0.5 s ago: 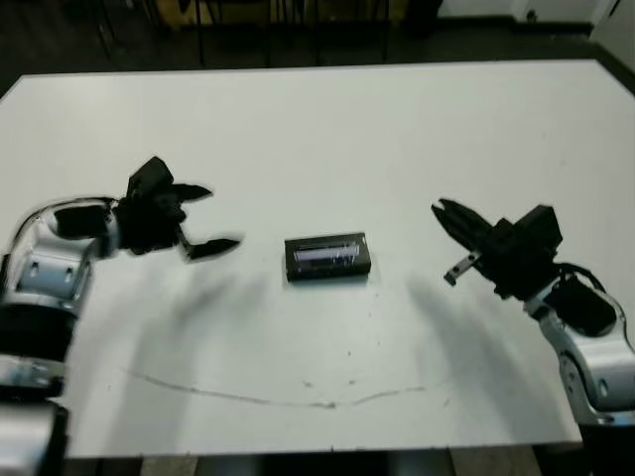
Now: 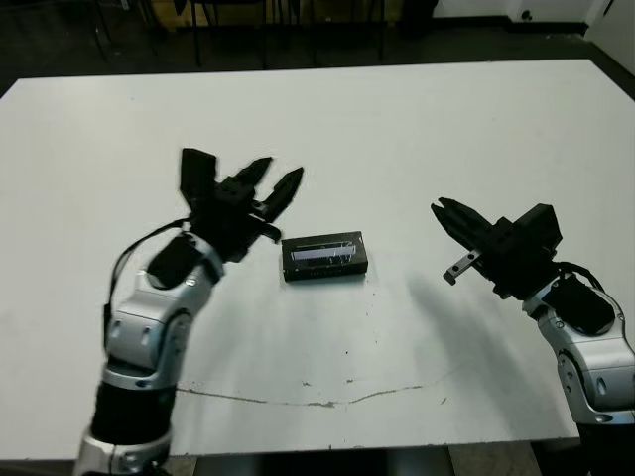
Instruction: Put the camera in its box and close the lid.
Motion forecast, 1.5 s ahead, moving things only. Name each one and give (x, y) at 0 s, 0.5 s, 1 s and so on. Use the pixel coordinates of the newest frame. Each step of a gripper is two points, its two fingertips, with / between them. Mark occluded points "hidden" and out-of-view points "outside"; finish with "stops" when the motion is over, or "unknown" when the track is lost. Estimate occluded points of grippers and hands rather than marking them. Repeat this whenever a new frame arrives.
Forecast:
left gripper: (273, 158)/(304, 168) (304, 220)/(316, 223) (313, 234)/(320, 236) (310, 243)/(317, 246)

